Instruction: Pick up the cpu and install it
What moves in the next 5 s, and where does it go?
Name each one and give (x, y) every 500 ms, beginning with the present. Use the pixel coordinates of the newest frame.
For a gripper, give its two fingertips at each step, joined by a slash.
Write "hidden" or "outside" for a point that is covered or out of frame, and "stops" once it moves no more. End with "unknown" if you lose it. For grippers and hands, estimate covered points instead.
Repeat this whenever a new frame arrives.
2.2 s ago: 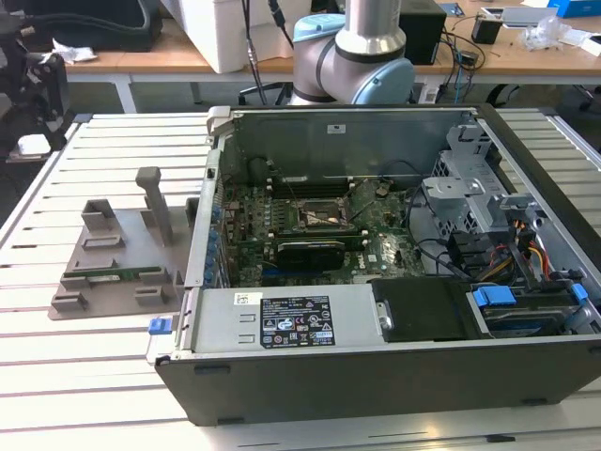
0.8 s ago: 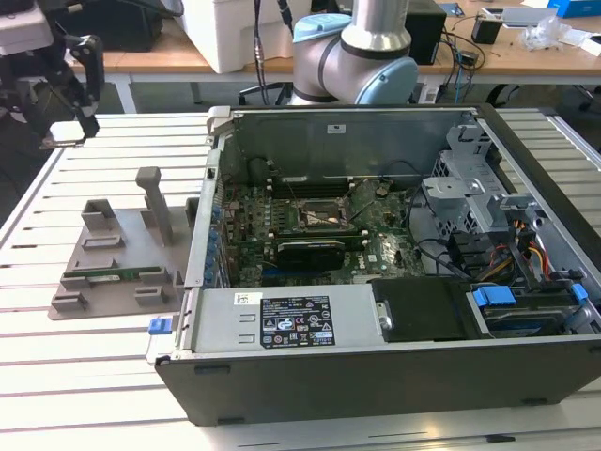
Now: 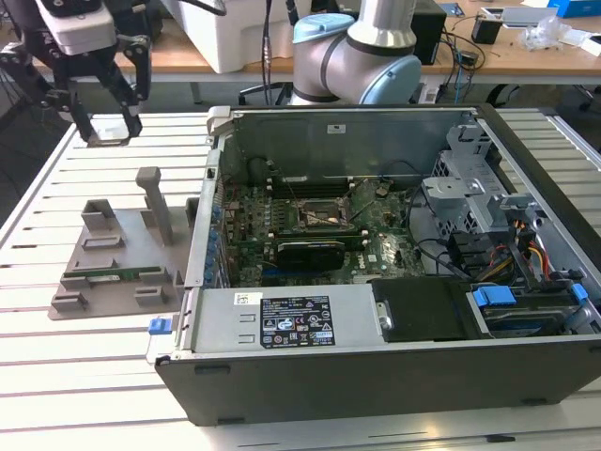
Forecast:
silver square CPU: (110, 133) (143, 132) (171, 131) (195, 131) (215, 130) (233, 130) (251, 130) (267, 130) (283, 131) (299, 131) (312, 133)
gripper: (137, 135)/(97, 138) (167, 134)/(128, 137) (195, 134)/(156, 137) (221, 134)/(183, 137) (236, 133)/(198, 136) (260, 133)/(222, 136) (273, 133)/(235, 136) (288, 133)/(250, 136) (307, 133)/(270, 136) (319, 133)/(282, 136) (331, 135)/(294, 138)

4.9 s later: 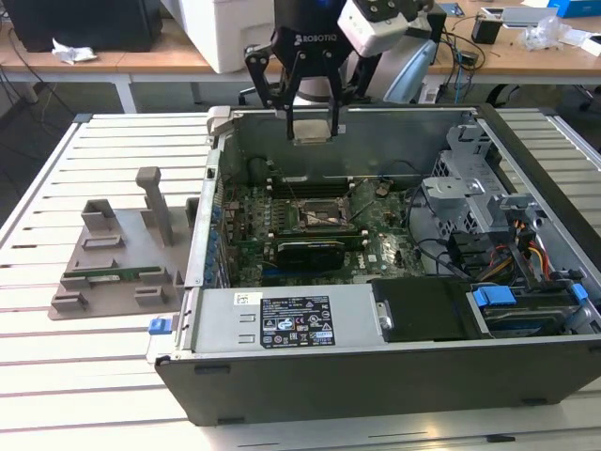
silver square CPU: (312, 132) (314, 140) (317, 149) (320, 158) (323, 166) (323, 175) (323, 182) (322, 189) (322, 195) (321, 201) (321, 206)
gripper: (329, 134)/(293, 137) (336, 141)/(300, 144) (339, 149)/(304, 151) (339, 162)/(305, 164) (339, 167)/(305, 169) (338, 175)/(305, 178) (337, 182)/(305, 185) (337, 188)/(305, 191) (336, 196)/(305, 199) (336, 202)/(305, 204) (335, 208)/(305, 210)

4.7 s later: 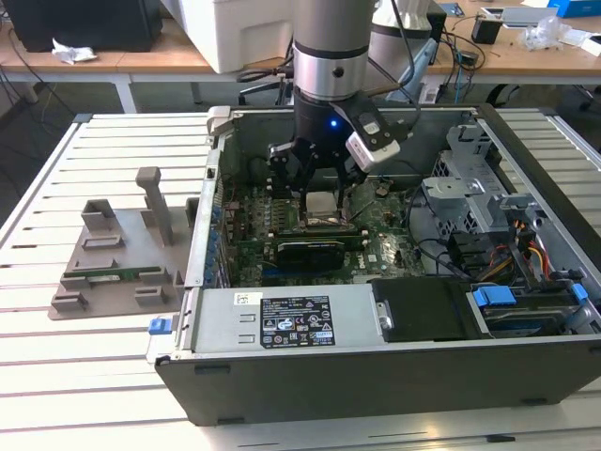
gripper: (335, 205)/(305, 208) (335, 209)/(305, 211) (335, 203)/(306, 206) (339, 197)/(311, 200) stops

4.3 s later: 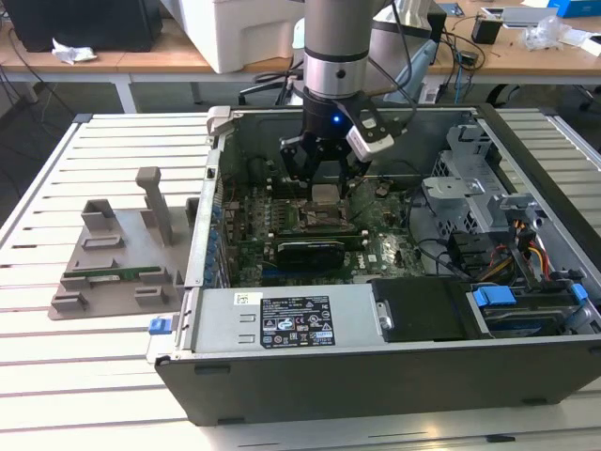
gripper: (339, 197)/(311, 198) (339, 198)/(310, 197) (338, 199)/(310, 197) (338, 200)/(310, 197) (337, 201)/(309, 196) (337, 202)/(309, 196) (336, 203)/(309, 196) (335, 204)/(309, 195) stops

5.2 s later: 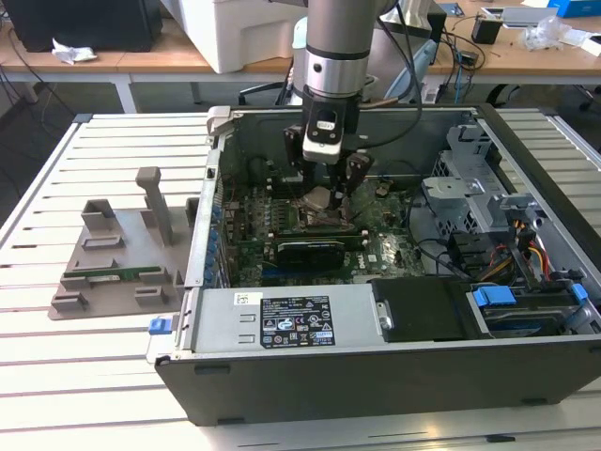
gripper: (332, 207)/(309, 195) (330, 208)/(309, 194) (329, 208)/(309, 194) (328, 209)/(309, 194) (327, 209)/(309, 194) (326, 209)/(309, 193) (324, 210)/(309, 193) (323, 210)/(310, 193) stops

